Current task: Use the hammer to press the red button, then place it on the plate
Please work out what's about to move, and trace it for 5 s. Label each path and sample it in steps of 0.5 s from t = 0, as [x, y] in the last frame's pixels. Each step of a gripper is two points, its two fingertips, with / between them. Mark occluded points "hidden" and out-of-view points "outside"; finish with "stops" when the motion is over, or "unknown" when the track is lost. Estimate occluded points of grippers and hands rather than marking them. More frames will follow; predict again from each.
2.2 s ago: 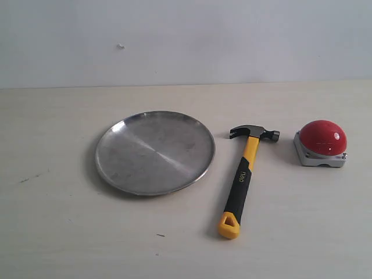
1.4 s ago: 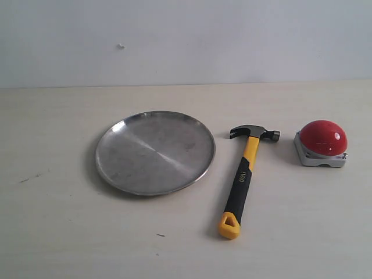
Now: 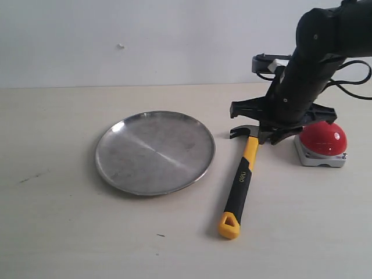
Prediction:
black and yellow claw hammer: [244, 177] [244, 177] [244, 178] [245, 179] [246, 180] [246, 180] [248, 180] [252, 181] [253, 181] [254, 181] [258, 179]
robot's right gripper: [259, 141]/[271, 142] [237, 142]/[264, 146] [233, 149]/[258, 153] [240, 155]/[264, 152] [238, 151]/[262, 151] [237, 149]/[262, 153] [242, 150]/[257, 152] stops

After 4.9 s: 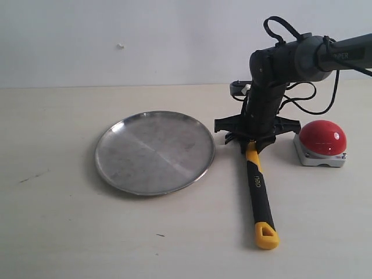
black and yellow claw hammer: [256, 181] [263, 168] [230, 174] [209, 189] [208, 189] [210, 176] [197, 166] [196, 162] [201, 158] [211, 165] [210, 167]
robot's right gripper: [241, 151]/[255, 151] [237, 132]/[253, 132] [209, 114]/[224, 119] [189, 118]/[201, 126] [192, 112]/[204, 117] [194, 105]/[207, 111] [173, 87]/[186, 92] [171, 88]/[185, 94] [192, 94]/[207, 101] [182, 94]/[196, 99] [211, 105]/[227, 110]

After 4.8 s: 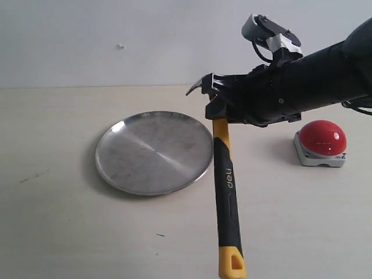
black and yellow claw hammer: [224, 176] [188, 153] [152, 131] [139, 139] [125, 147] [112, 155] [111, 158] [112, 159] [115, 156] [119, 152] [126, 151]
robot's left gripper: outside outside outside outside outside outside outside outside outside [45, 120]/[61, 132] [86, 139]/[108, 160]
robot's right gripper: [203, 110]/[219, 115] [189, 89]/[205, 97] [177, 63]/[189, 77] [139, 79]/[148, 93] [136, 82]/[144, 96] [136, 82]/[144, 96] [135, 84]/[143, 97] [135, 85]/[143, 99] [136, 85]/[145, 98] [149, 89]/[157, 104] [157, 89]/[164, 104]

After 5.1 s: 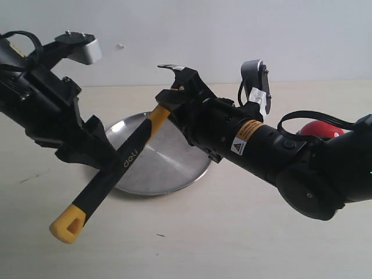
black and yellow claw hammer: [128, 151] [130, 147] [125, 141] [122, 125] [122, 102] [134, 88] [159, 70] [180, 52] [188, 46] [197, 55] [213, 84]
robot's left gripper: [95, 146]/[116, 168] [115, 167]/[134, 191] [118, 174]/[127, 185] [112, 149]/[120, 160] [108, 125]/[116, 135] [111, 115]/[121, 124] [126, 97]/[138, 105] [174, 73]/[188, 80] [176, 72]/[190, 79] [184, 72]/[199, 78] [195, 94]/[208, 101]
robot's right gripper: [159, 93]/[166, 108] [164, 92]/[171, 107] [165, 89]/[172, 104] [167, 76]/[172, 92] [161, 71]/[170, 100] [155, 72]/[166, 102] [236, 148]/[237, 148] outside outside outside outside

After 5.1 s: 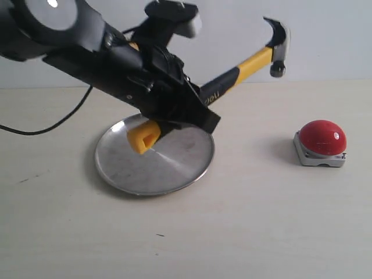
black and yellow claw hammer: [216, 90] [248, 84] [281, 44] [278, 63] [275, 83] [286, 117] [304, 154] [305, 160] [323, 122] [308, 157] [277, 96]
robot's left gripper: [200, 112]/[212, 120] [243, 108]/[257, 115] [254, 61]/[264, 76] [151, 64]/[164, 73] [244, 67]/[260, 73] [288, 136]/[306, 143] [290, 169]/[307, 176] [288, 180]/[304, 187] [305, 143]/[322, 150] [288, 176]/[302, 184] [304, 85]/[324, 89]

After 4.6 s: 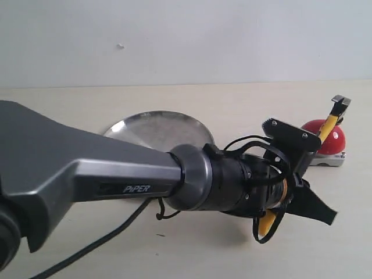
black and yellow claw hammer: [306, 163] [272, 85] [217, 75] [154, 117] [158, 117] [157, 124] [156, 130] [157, 135] [160, 138] [164, 142] [164, 142]
robot's left gripper: [285, 182]/[299, 190] [304, 70]/[325, 73] [191, 116]/[200, 110] [158, 141]/[168, 135] [162, 137]/[172, 131] [157, 149]/[167, 144] [158, 149]/[168, 144] [158, 156]/[168, 151] [158, 153]/[175, 145] [147, 131]/[155, 129] [132, 90]/[132, 89]

